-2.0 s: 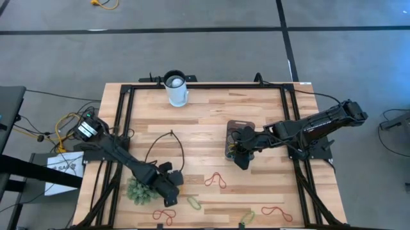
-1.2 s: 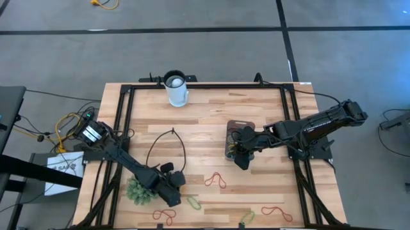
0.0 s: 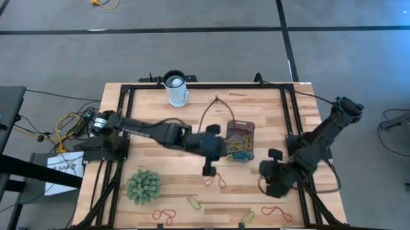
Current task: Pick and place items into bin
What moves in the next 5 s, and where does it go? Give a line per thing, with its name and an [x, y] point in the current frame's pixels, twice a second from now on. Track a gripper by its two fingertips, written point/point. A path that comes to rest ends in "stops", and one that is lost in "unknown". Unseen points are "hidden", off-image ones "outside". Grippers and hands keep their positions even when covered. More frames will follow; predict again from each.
red rubber band: [277, 213] [277, 213] [277, 213] [277, 213] [277, 213] [277, 213] [277, 213] [277, 213] [277, 213] [262, 189] [248, 158]
robot's left gripper: [227, 154]/[227, 154] [241, 136]/[241, 136] [241, 136]/[241, 136] [235, 137]/[235, 138] [233, 138]/[234, 140] [245, 133]/[245, 135] [208, 131]/[208, 135] [188, 121]/[189, 125] [189, 122]/[190, 125] [188, 121]/[189, 124] [182, 128]/[183, 132]
robot's right gripper: [261, 177]/[262, 172] [263, 183]/[264, 178] [260, 179]/[261, 174] [260, 179]/[261, 174] [260, 179]/[261, 174] [256, 174]/[257, 169] [270, 200]/[271, 196] [280, 210]/[281, 206] [280, 208]/[281, 205] [268, 193]/[268, 192] [253, 158]/[253, 158]

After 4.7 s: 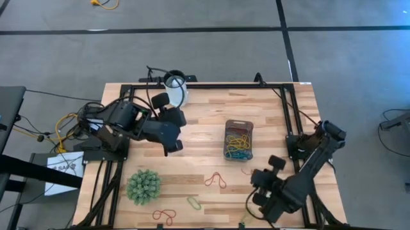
red rubber band: [252, 174] [245, 147] [239, 131] stops
robot's left gripper: [184, 118]/[185, 122] [179, 134]/[179, 137] [189, 162]/[188, 165] [190, 163]/[190, 166] [191, 163]/[190, 166] [191, 163]/[190, 166] [195, 162]/[195, 165] [212, 173]/[212, 175] [216, 175]/[216, 178] [214, 173]/[215, 175] [216, 171]/[217, 173]
robot's right gripper: [260, 175]/[260, 175] [253, 143]/[253, 143] [241, 129]/[241, 129] [240, 127]/[240, 127] [238, 129]/[239, 128] [241, 131]/[242, 128] [238, 132]/[239, 128] [248, 124]/[250, 120] [257, 142]/[258, 138] [253, 155]/[253, 151] [253, 160]/[253, 156]

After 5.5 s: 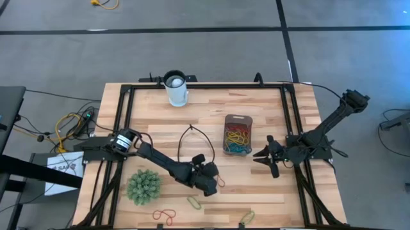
red rubber band: [216, 179] [227, 160] [239, 141] [243, 133] [241, 132] [240, 132] stops
robot's left gripper: [213, 171]/[214, 173] [219, 171]/[219, 171] [240, 139]/[240, 139] [241, 118]/[241, 118] [236, 119]/[236, 119] [234, 119]/[234, 119] [232, 124]/[232, 124] [232, 123]/[233, 125] [232, 113]/[234, 117] [192, 129]/[193, 134] [174, 188]/[174, 194]

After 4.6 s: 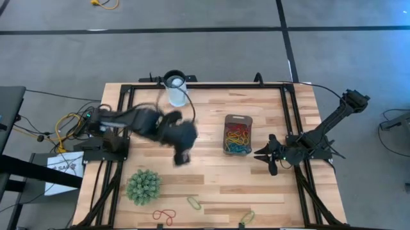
red rubber band: [165, 216] [165, 216] hidden hidden hidden hidden hidden hidden [241, 131] stops
robot's left gripper: [189, 136]/[191, 142] [174, 203]/[173, 210] [174, 214]/[174, 219] [173, 209]/[173, 215] [171, 210]/[172, 216] [168, 214]/[169, 219] [174, 218]/[174, 218] [207, 182]/[207, 182] [239, 132]/[239, 132] [243, 123]/[243, 123] [236, 124]/[236, 124]

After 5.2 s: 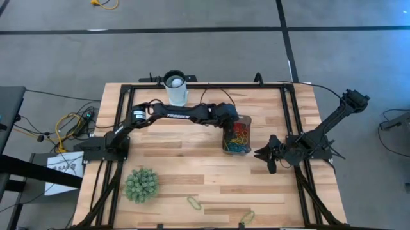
green rubber band: [194, 203] [194, 203] [194, 203] [194, 203] [194, 203] [194, 203] [194, 203] [194, 203] hidden [235, 147] hidden
robot's left gripper: [234, 124]/[234, 124] [233, 124]/[233, 127] [248, 122]/[248, 126] [204, 145]/[204, 150] [192, 188]/[192, 193] [196, 195]/[196, 199] [195, 196]/[195, 201] [193, 194]/[193, 198] [205, 187]/[205, 187] [233, 135]/[233, 135] [235, 134]/[235, 134]

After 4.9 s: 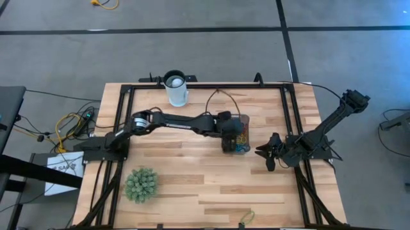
green rubber band: [247, 218] [247, 218] [247, 218] [247, 218] [247, 218] hidden hidden hidden [238, 157] [229, 139] [229, 141]
robot's left gripper: [235, 132]/[235, 132] [234, 136]/[234, 137] [233, 129]/[233, 131] [221, 116]/[222, 119] [196, 123]/[198, 126] [195, 136]/[196, 139] [194, 142]/[195, 145] [194, 143]/[195, 147] [191, 155]/[192, 158] [188, 162]/[189, 165] [186, 166]/[187, 170]
robot's right gripper: [255, 152]/[256, 149] [255, 152]/[256, 149] [255, 150]/[256, 147] [258, 171]/[256, 167] [251, 206]/[250, 201] [252, 214]/[251, 210] [251, 213]/[250, 210] [252, 195]/[252, 195] [240, 135]/[240, 135] [235, 130]/[235, 130] [239, 134]/[239, 134]

